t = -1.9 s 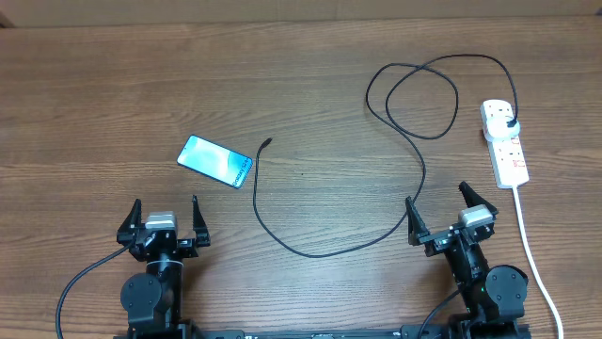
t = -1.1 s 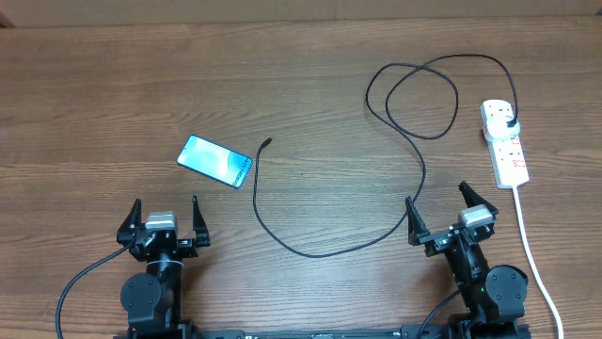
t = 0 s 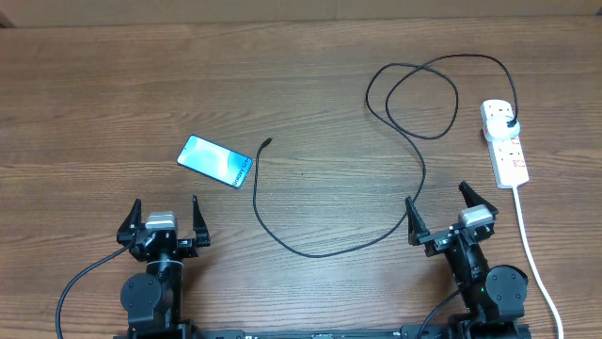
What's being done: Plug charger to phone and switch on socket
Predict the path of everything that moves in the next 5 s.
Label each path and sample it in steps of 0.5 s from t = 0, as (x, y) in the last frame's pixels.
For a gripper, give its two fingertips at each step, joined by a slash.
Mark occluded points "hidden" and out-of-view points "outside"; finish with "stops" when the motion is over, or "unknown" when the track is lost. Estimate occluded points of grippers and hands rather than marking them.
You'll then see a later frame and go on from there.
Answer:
robot's left gripper: (141, 201)/(193, 197) (141, 201)/(193, 197) (141, 201)/(193, 197) (141, 202)/(193, 196) (133, 191)/(186, 184) (128, 144)/(182, 137) (155, 119)/(202, 106) (190, 141)/(222, 124) (203, 171)/(237, 142) (201, 176)/(230, 147) (198, 172)/(228, 144)

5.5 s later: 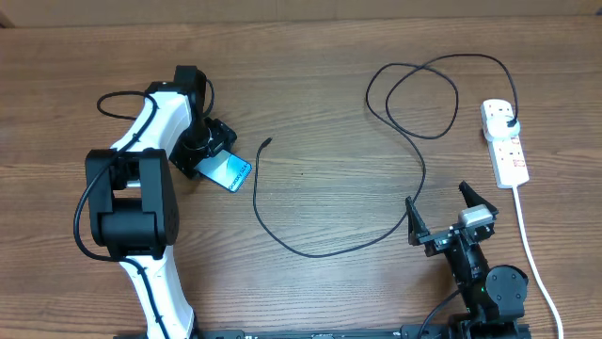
smartphone with blue screen: (214, 163) (215, 161) (223, 157) (228, 155) (228, 154) (227, 154) (227, 154) (227, 155) (229, 148) (237, 139) (256, 138)
robot's left gripper: (199, 176)/(226, 151) (198, 171)/(228, 149) (204, 146)/(241, 147) (210, 155)/(250, 156) (209, 160)/(249, 155) (211, 160)/(245, 157) (212, 160)/(243, 157) (214, 160)/(243, 157) (216, 150)/(246, 147) (226, 143)/(255, 137) (247, 145)/(273, 134)

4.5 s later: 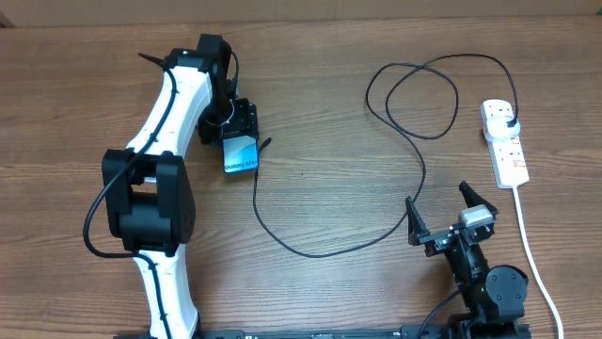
smartphone with blue screen: (238, 138) (258, 138) (271, 140) (285, 138) (294, 137) (299, 134) (301, 132) stops
robot's left gripper: (227, 143)/(256, 136) (248, 145)/(274, 134) (264, 150)/(286, 130) (282, 147)/(299, 121) (287, 150)/(302, 120) (295, 145)/(306, 112) stops

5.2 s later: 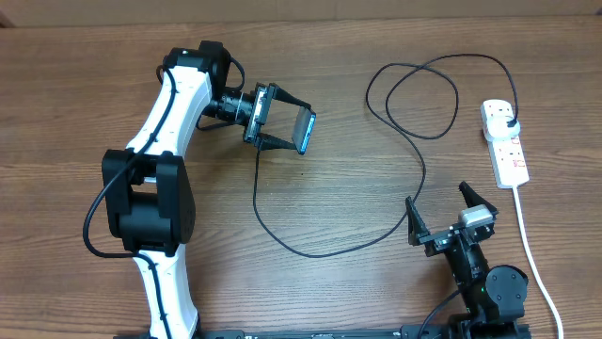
smartphone with blue screen: (302, 130) (298, 136) (272, 140) (264, 144) (266, 139) (269, 134) (267, 134) (271, 138) (283, 142) (293, 145) (302, 148)
robot's left gripper: (299, 141)/(308, 107) (292, 146)/(305, 115) (264, 151)/(284, 127) (256, 154)/(279, 133) (251, 146)/(275, 126) (257, 141)/(282, 122) (255, 142)/(277, 119) (259, 148)/(279, 124) (288, 158)/(310, 134) (293, 158)/(315, 134) (295, 158)/(316, 134)
robot's right gripper: (410, 198)/(460, 183) (410, 198)/(460, 183) (410, 198)/(460, 183) (410, 197)/(456, 185) (386, 201)/(419, 188) (352, 164)/(370, 159) (341, 143)/(355, 152) (310, 145)/(331, 160) (311, 145)/(327, 158) (310, 153)/(320, 162) (311, 150)/(318, 157)

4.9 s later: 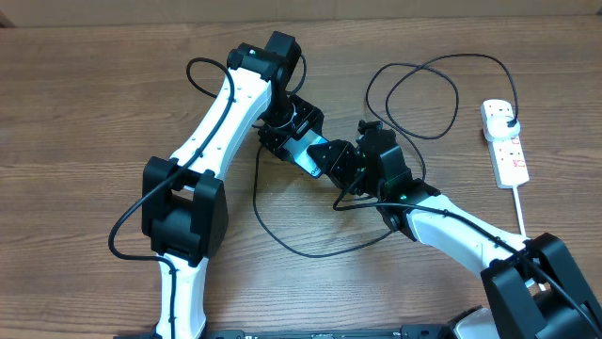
smartphone with blue screen: (302, 148) (302, 148) (303, 148) (303, 148) (303, 148) (301, 147) (312, 126) (321, 99) (326, 73) (323, 71) (312, 75)
robot's left gripper: (295, 158)/(316, 134) (295, 158)/(316, 134) (295, 158)/(316, 134) (295, 158)/(316, 134) (294, 157)/(315, 133) (291, 162)/(320, 127) (271, 127)/(298, 92) (290, 108)/(309, 73) (295, 97)/(310, 65) (297, 88)/(308, 58) (298, 85)/(305, 60)
robot's right gripper: (311, 150)/(319, 158) (312, 150)/(318, 157) (311, 150)/(315, 154) (312, 151)/(313, 152) (311, 150)/(311, 150) (309, 149)/(309, 149) (326, 130)/(326, 130) (331, 106)/(331, 106) (335, 83)/(335, 84) (331, 80)/(331, 80) (319, 85)/(319, 85)

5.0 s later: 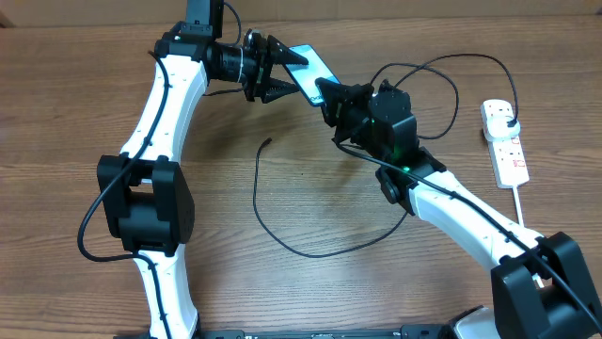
smartphone with blue screen: (312, 75) (306, 78) (306, 78) (298, 79) (264, 81) (221, 96) (176, 92) (156, 90) (154, 91) (159, 93) (164, 94)
robot's left gripper: (298, 85)/(305, 60) (299, 78)/(302, 67) (301, 72)/(302, 69) (297, 72)/(297, 71) (258, 70)/(259, 69) (211, 91)/(211, 90) (173, 82)/(173, 81) (145, 79)/(145, 79) (147, 84)/(147, 84) (148, 86)/(148, 86) (160, 86)/(160, 85)
robot's right gripper: (319, 85)/(319, 85) (314, 88)/(314, 88) (315, 85)/(314, 89) (317, 67)/(311, 97) (321, 109)/(333, 148) (329, 154)/(359, 172) (319, 133)/(349, 139) (266, 143)/(290, 146) (252, 146)/(270, 150) (252, 155)/(267, 159) (252, 151)/(265, 156)

